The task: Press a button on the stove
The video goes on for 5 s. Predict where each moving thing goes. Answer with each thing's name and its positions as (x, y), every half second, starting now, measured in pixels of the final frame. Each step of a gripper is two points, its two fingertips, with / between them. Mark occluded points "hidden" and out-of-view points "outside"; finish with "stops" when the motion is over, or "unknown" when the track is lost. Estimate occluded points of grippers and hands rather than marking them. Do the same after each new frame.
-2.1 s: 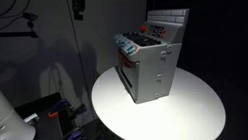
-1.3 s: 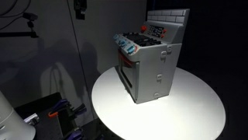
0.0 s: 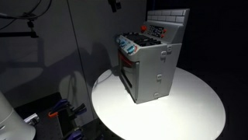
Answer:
gripper: (119, 9)/(115, 12) (124, 8)/(121, 11) (125, 8)/(122, 12) (134, 7)/(131, 9) (145, 11)/(143, 12) (154, 18)/(151, 18) (158, 24)/(156, 23) (161, 27)/(159, 25) (163, 28)/(161, 26) (163, 29)/(162, 28) (163, 31)/(161, 29)

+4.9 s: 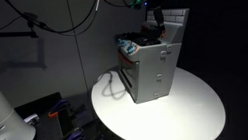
gripper: (163, 31)/(162, 29) (163, 31)/(161, 30) (163, 32)/(161, 30) (163, 32)/(162, 31) (163, 33)/(162, 32) (164, 33)/(163, 31) (164, 32)/(163, 31) (165, 32)/(163, 31) (165, 33)/(164, 31) (160, 29)/(159, 29) (142, 23)/(140, 24)

